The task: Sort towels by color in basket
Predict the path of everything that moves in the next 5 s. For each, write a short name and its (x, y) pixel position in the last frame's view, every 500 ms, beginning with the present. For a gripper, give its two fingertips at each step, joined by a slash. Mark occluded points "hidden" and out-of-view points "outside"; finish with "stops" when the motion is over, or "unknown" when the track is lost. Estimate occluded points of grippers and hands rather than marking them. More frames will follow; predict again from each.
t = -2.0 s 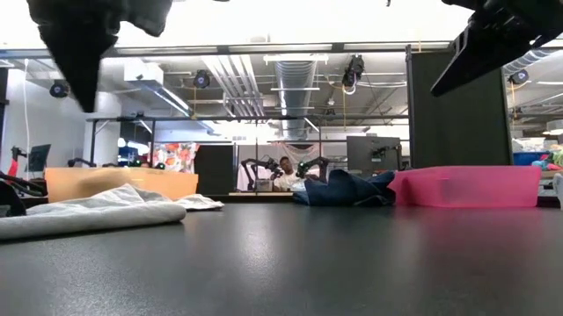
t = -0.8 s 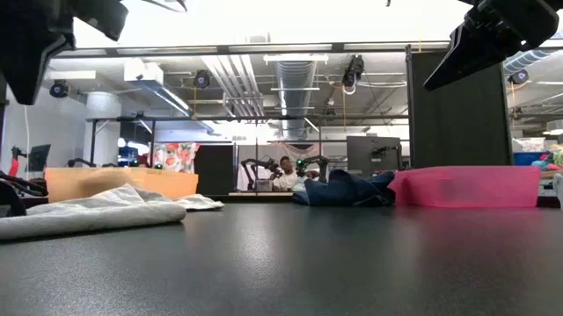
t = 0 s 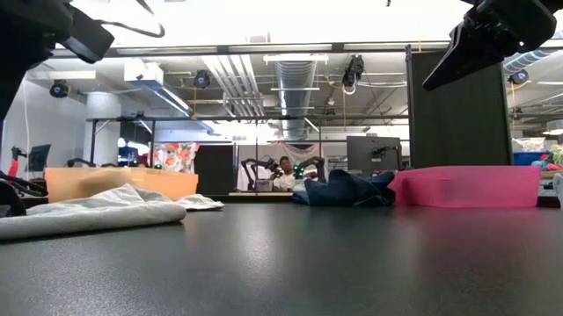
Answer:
black towel: (7, 200) (7, 201) (7, 203) (13, 184) (38, 158) (67, 130) (194, 107) (198, 109) (195, 109) (194, 112) (232, 95)
light gray towel: (81, 219) (81, 219) (81, 219) (82, 220) (86, 220) (90, 220) stops
left gripper: (0, 123)/(0, 123) (0, 145)/(0, 142) outside (0, 154)/(11, 151) (43, 104)/(53, 103) (97, 42)/(107, 43) outside outside outside outside outside
right gripper: (422, 85)/(427, 90) (422, 84)/(427, 90) (422, 84)/(427, 90) (422, 84)/(427, 90) (417, 77)/(421, 83) (410, 68)/(414, 74) (397, 40)/(396, 50) (350, 0)/(355, 0) (268, 0)/(274, 0) (206, 28)/(221, 30) outside

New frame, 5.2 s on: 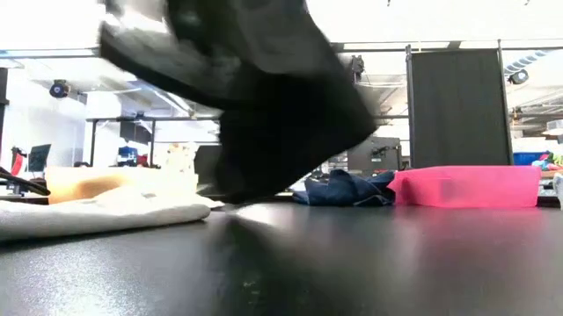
black towel: (257, 83) (312, 63) (352, 57) (361, 71) (369, 90) (365, 84) (339, 87) (313, 90) (287, 93) (283, 97) (289, 63)
left gripper: outside outside outside outside (343, 0)/(343, 0) (341, 0)/(341, 4) (323, 4)/(323, 9) (306, 8)/(305, 14) (288, 12)/(287, 18) (291, 16)/(289, 22) (297, 0)/(297, 0)
right gripper: outside outside outside outside outside outside outside outside (350, 7)/(354, 18) (320, 0)/(326, 11) (304, 44)/(308, 50)

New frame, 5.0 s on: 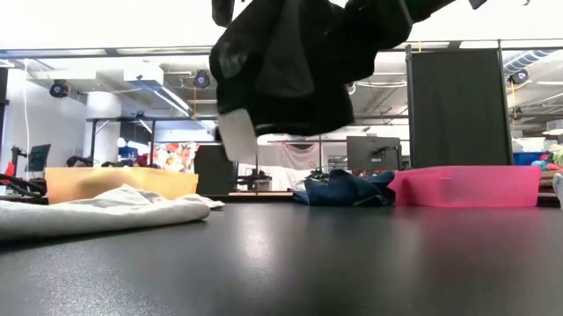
black towel: (289, 63) (313, 62) (346, 68) (411, 100) (439, 113) (430, 104) (397, 87) (368, 74) (360, 66) (360, 57) (356, 69)
left gripper: (297, 0)/(297, 0) (286, 3)/(276, 13) (275, 6)/(257, 24) (265, 9)/(245, 25) (268, 18)/(248, 32) (274, 23)/(254, 37) (286, 15)/(274, 26) (312, 4)/(303, 14) (337, 4)/(320, 25) (340, 13)/(333, 37) (343, 20)/(337, 36)
right gripper: (304, 44)/(308, 50) (321, 29)/(325, 35) (349, 30)/(353, 35) (413, 85)/(418, 88) (436, 104)/(442, 105) (430, 87)/(436, 89) (404, 65)/(409, 70) (381, 57)/(385, 65) (372, 38)/(374, 51) (365, 9)/(368, 35) (354, 1)/(360, 32)

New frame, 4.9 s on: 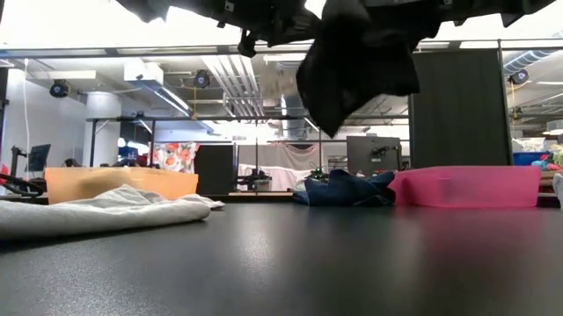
black towel: (356, 63) (355, 91) (392, 96) (442, 104) (447, 128) (459, 144) (462, 154) (465, 161) (463, 163) (458, 162) (457, 162)
left gripper: (343, 19)/(336, 37) (345, 21)/(341, 31) (309, 30)/(309, 34) (267, 40)/(272, 38) (259, 42)/(265, 40) (252, 45)/(258, 43) (252, 45)/(258, 44) (252, 46)/(258, 44) stops
right gripper: (356, 0)/(362, 37) (347, 6)/(348, 12) (383, 31)/(386, 35) (432, 58)/(437, 60) (440, 87)/(445, 88) (450, 114)/(456, 115) (457, 141)/(463, 142) (454, 163)/(461, 164) (438, 164)/(449, 164) (418, 153)/(431, 155) (417, 126)/(433, 125)

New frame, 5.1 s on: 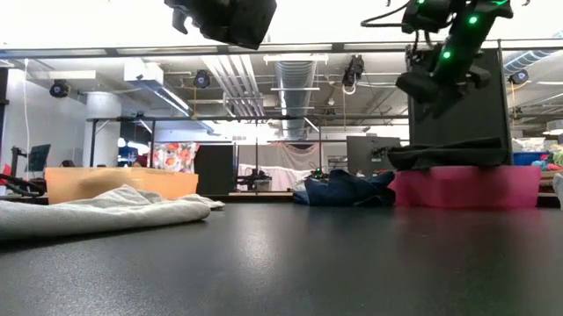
black towel: (457, 162) (457, 162) (463, 165) stops
left gripper: (253, 50)/(259, 48) (253, 50)/(259, 48) (252, 52)/(258, 50) (251, 53)/(257, 52) (250, 54)/(256, 53) (247, 50)/(253, 49) (243, 36)/(248, 34) (238, 22)/(242, 19) (237, 17)/(240, 13) stops
right gripper: (418, 120)/(435, 118) (419, 149)/(428, 148) (436, 166)/(444, 165) (449, 173)/(456, 173) (451, 162)/(458, 162) (457, 153)/(463, 153) (474, 154)/(481, 154) (491, 154)/(498, 154) (497, 162)/(504, 162) (496, 176)/(503, 176) (474, 150)/(480, 150)

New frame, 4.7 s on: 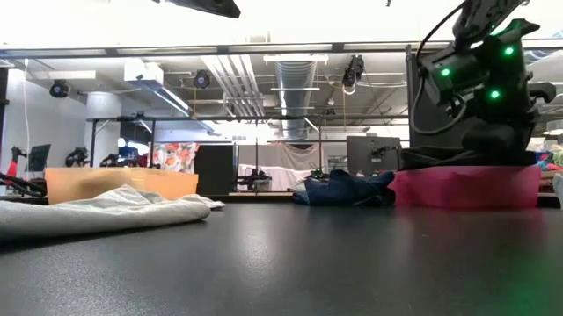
black towel: (469, 169) (464, 167) (464, 167) (468, 173) (468, 175) (468, 176) (469, 177) stops
left gripper: (237, 18)/(240, 14) (237, 18)/(240, 14) (236, 15)/(239, 11) (230, 6)/(234, 3) stops
right gripper: (495, 181)/(502, 181) (459, 130)/(464, 130) (426, 150)/(432, 150) (440, 183)/(447, 183) (440, 188)/(447, 188) (451, 166)/(457, 166) (475, 164)/(481, 164) (475, 185)/(482, 185) (466, 174)/(472, 174) (426, 153)/(432, 153) (416, 170)/(422, 170)

